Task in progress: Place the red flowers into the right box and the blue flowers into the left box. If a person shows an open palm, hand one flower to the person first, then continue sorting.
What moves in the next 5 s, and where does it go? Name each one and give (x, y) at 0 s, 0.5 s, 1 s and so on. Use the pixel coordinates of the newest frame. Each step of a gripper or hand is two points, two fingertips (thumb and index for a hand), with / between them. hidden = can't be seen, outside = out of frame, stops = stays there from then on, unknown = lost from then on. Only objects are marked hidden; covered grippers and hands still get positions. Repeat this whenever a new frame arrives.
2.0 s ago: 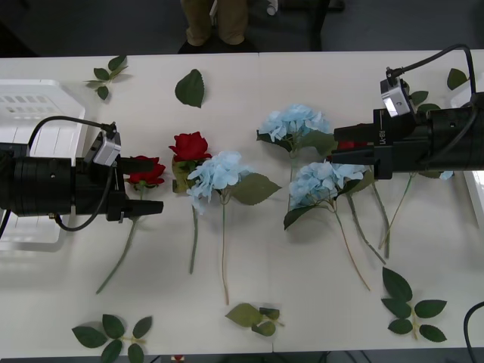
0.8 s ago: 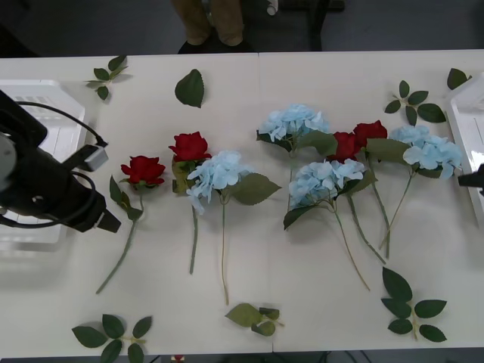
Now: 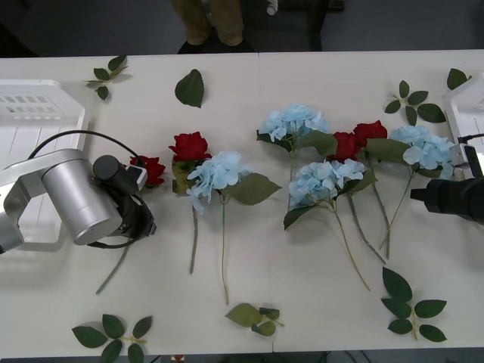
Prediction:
red rose: (134, 209) (134, 206) (133, 202) (134, 200) (136, 199) (138, 194) (140, 186) (142, 178) (188, 99) (243, 41) (296, 62)
blue hydrangea: (414, 168) (407, 165) (399, 163) (374, 128) (345, 84) (325, 65) (312, 64) (299, 62) (355, 107) (418, 150) (418, 164)
robot's left gripper: (152, 229)/(114, 218) (140, 227)/(122, 221) (136, 216)/(136, 216) (138, 214)/(132, 212) (141, 212)/(105, 200) (140, 209)/(128, 206) (139, 208)/(137, 207) (149, 187)/(148, 187) (165, 120)/(164, 119) (252, 79)/(252, 78) (305, 101)/(304, 100)
robot's right gripper: (413, 193)/(424, 194) (385, 189)/(396, 189) (391, 187)/(392, 187) (421, 144)/(421, 145) (335, 114)/(335, 114) (272, 99)/(272, 99) (272, 98)/(272, 98) (272, 97)/(272, 97) (281, 98)/(281, 99) (422, 175)/(422, 175) (422, 180)/(434, 178)

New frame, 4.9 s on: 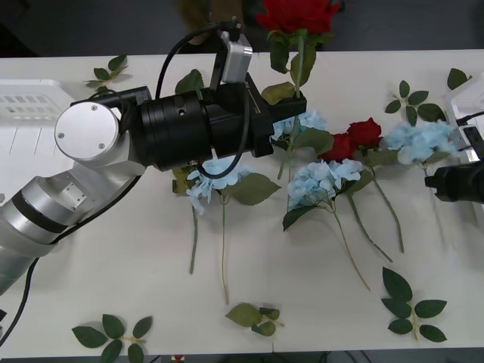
red rose: (296, 62) (296, 63) (296, 62) (296, 62) (296, 62) (295, 63) (295, 60) (351, 63) (435, 72) hidden hidden
blue hydrangea: (416, 162) (426, 173) stops
robot's left gripper: (304, 100)/(303, 99) (305, 101)/(304, 100) (305, 100)/(304, 99) (305, 99)/(304, 98) (305, 99)/(304, 98) (305, 99)/(304, 98) (315, 114)/(294, 85) (318, 119)/(291, 81) (227, 168)/(212, 145) (136, 179)/(106, 171) (153, 188)/(113, 180)
robot's right gripper: (428, 180)/(435, 179) (427, 173)/(434, 171) (366, 180)/(365, 171) (303, 163)/(305, 153) (274, 162)/(278, 153) (276, 154)/(276, 154) (276, 150)/(277, 150) (348, 138)/(348, 138) (456, 135)/(456, 135) outside outside

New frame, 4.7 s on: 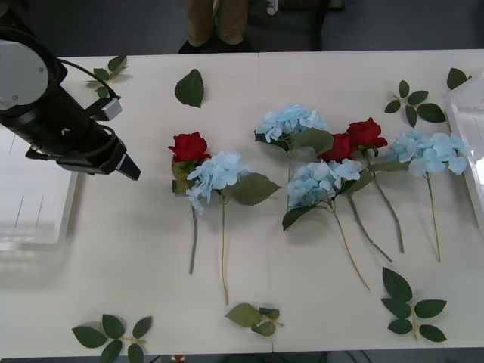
red rose: (190, 188) (188, 188) (186, 189) (185, 190) (184, 187) (174, 166) (164, 146) (178, 107) (207, 57) (251, 38) (278, 42)
blue hydrangea: (426, 173) (426, 173) (426, 173) (425, 173) (424, 167) (424, 134) (425, 100) (410, 73) (385, 50) (421, 119) (410, 161)
robot's left gripper: (135, 176)/(98, 171) (162, 195)/(121, 189) (186, 204)/(145, 202) (201, 197)/(163, 197) (194, 195)/(177, 195) (185, 195)/(185, 195) (163, 180)/(163, 180) (169, 131)/(169, 131) (214, 74)/(214, 74) (261, 48)/(261, 48) (295, 60)/(295, 60)
robot's right gripper: outside outside outside (432, 177)/(457, 174) (414, 197)/(440, 187) (408, 194)/(412, 192) (411, 142)/(411, 142) (398, 72)/(398, 72) (360, 66)/(360, 66) (428, 135)/(429, 135) (404, 179)/(406, 179)

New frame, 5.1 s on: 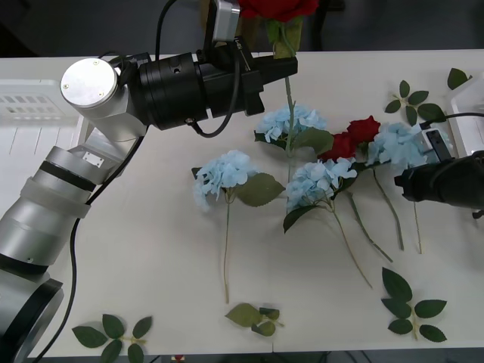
red rose: (282, 44) (282, 43) (282, 43) (283, 43) (283, 44) (285, 43) (289, 38) (318, 26) (359, 14) (346, 11) (320, 11)
blue hydrangea: (405, 166) (408, 178) (410, 188) stops
human hand: outside outside (217, 54)/(246, 73) (218, 75)/(248, 98) (218, 96)/(251, 122) (219, 109)/(252, 137) (219, 110)/(253, 139) (219, 110)/(253, 139) (219, 107)/(253, 136) outside outside
robot's left gripper: (296, 60)/(295, 60) (296, 59)/(296, 59) (296, 58)/(296, 58) (296, 56)/(296, 56) (296, 56)/(296, 56) (302, 64)/(302, 64) (310, 77)/(295, 53) (314, 82)/(293, 48) (314, 81)/(293, 47) (241, 135)/(224, 119) (166, 178)/(144, 160)
robot's right gripper: (398, 180)/(405, 178) (419, 172)/(432, 168) (455, 148)/(456, 137) (345, 134)/(357, 115) (280, 132)/(297, 112) (269, 127)/(286, 110) (279, 114)/(279, 114) (298, 102)/(299, 102) (349, 51)/(350, 51) (315, 25)/(315, 24) (292, 5)/(293, 5)

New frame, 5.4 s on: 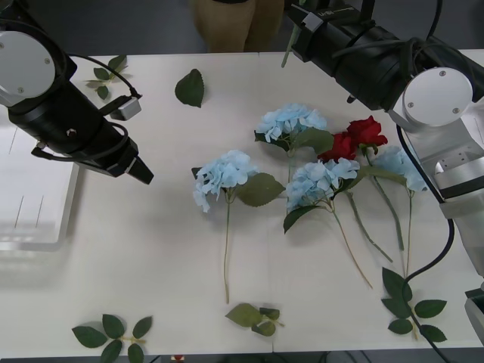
blue hydrangea: (410, 188) (410, 188) (410, 188) (410, 188) (410, 188) (410, 188) (395, 190) (394, 182) (404, 134) (376, 67) (330, 39)
blue hydrangea: (231, 200) (231, 200) (231, 200) (231, 200) (231, 200) (231, 200) (228, 202) (224, 203) stops
human hand: outside outside outside outside outside outside outside (204, 14)/(199, 21) (209, 13)/(202, 20) (227, 23)/(230, 28) (239, 70)/(268, 82)
robot's left gripper: (148, 179)/(114, 169) (148, 179)/(114, 169) (148, 178)/(115, 169) (182, 181)/(140, 177) (218, 213)/(173, 211) (236, 236)/(195, 232) (230, 231)/(197, 229) (214, 229)/(214, 229) (214, 229)/(213, 229) (213, 228)/(213, 228) (225, 228)/(200, 226)
robot's right gripper: (292, 5)/(293, 5) (280, 20)/(302, 17) (413, 96)/(430, 88) (462, 206)/outside (402, 234)/(427, 216) (387, 226)/(417, 212) (392, 215)/(404, 210) (398, 207)/(398, 207) (411, 163)/(412, 163) (359, 99)/(359, 99) (308, 69)/(308, 69)

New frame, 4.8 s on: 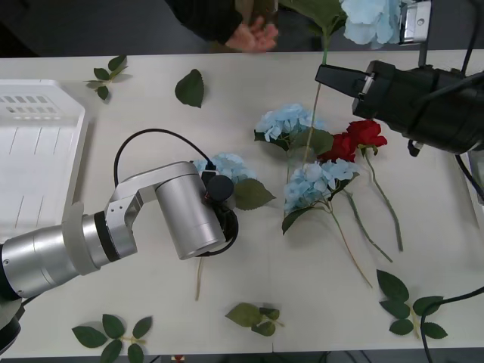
blue hydrangea: (334, 39) (327, 39) (329, 36) (328, 31) (318, 20) (308, 8) (298, 8) (270, 16) (268, 19) hidden hidden
human hand: (250, 47)/(271, 46) (228, 94)/(266, 117) (226, 94)/(267, 117) (225, 94)/(266, 118) (220, 90)/(260, 116) (216, 87)/(254, 114) (216, 82)/(250, 112) (217, 75)/(240, 94) (222, 99)/(253, 34) outside outside
robot's left gripper: (218, 227)/(207, 227) (232, 228)/(192, 225) stops
robot's right gripper: (317, 69)/(317, 69) (309, 65)/(309, 65) (311, 62)/(311, 62) (312, 60)/(312, 60) (305, 19)/(306, 19) outside outside outside outside outside outside

